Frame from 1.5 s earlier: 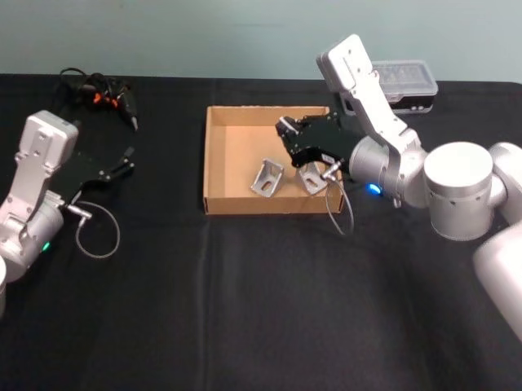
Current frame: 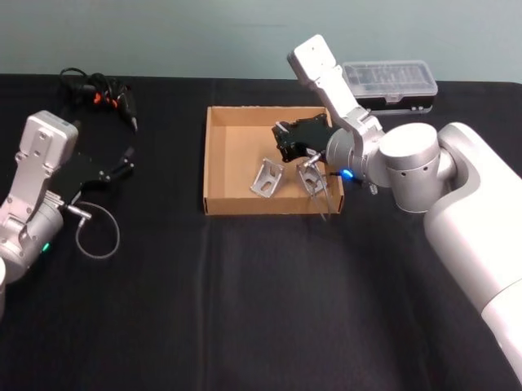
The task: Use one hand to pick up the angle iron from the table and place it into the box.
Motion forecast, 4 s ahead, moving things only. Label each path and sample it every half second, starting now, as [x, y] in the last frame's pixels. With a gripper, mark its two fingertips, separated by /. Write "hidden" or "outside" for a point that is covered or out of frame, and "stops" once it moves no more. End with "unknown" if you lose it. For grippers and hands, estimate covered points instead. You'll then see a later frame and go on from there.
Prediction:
silver metal angle bracket: [284, 134] [281, 151] [282, 155] stops
robot's right gripper: [277, 132]/[281, 129] [274, 136]/[280, 131] [263, 143]/[284, 127] [259, 145]/[295, 117] [260, 126]/[299, 98] [302, 119]/[345, 93] [335, 143]/[380, 119] stops

